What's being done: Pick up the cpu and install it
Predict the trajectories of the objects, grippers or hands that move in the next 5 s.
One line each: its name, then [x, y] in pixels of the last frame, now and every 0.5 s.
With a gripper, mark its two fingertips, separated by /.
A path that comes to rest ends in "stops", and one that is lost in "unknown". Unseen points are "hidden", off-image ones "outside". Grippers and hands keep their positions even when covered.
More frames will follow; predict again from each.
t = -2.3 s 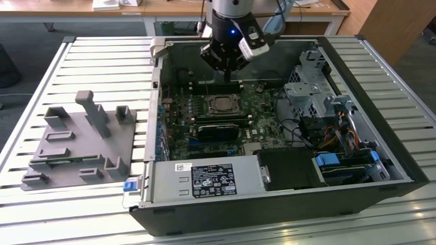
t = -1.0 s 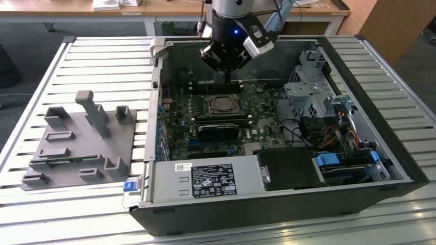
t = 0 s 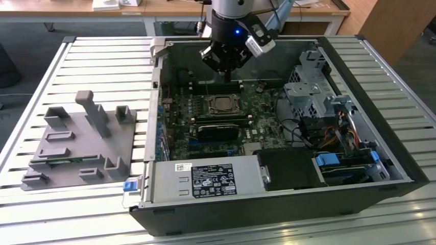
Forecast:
gripper: [225, 86]/[225, 86] [224, 86]/[223, 86] [222, 86]/[222, 86] [221, 86]/[221, 86] [221, 87]/[221, 87] [221, 87]/[220, 87] [220, 87]/[220, 87] [220, 87]/[220, 87] [218, 88]/[218, 88] [216, 88]/[215, 88] [212, 90]/[212, 90]

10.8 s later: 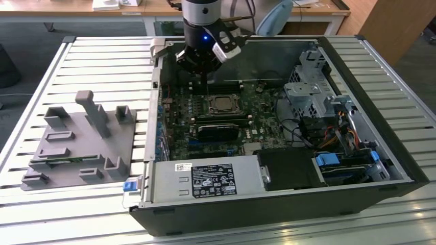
thin metal CPU socket lever: [208, 88] [210, 88] [215, 89] [219, 91] stops
gripper: [203, 87]/[203, 87] [208, 87]/[208, 87] [210, 88]/[210, 88] [210, 88]/[210, 88] [213, 89]/[213, 89] [215, 91]/[215, 91] [217, 91]/[217, 91] [218, 92]/[218, 92] [220, 92]/[220, 92] [221, 93]/[221, 93] [223, 94]/[223, 94]

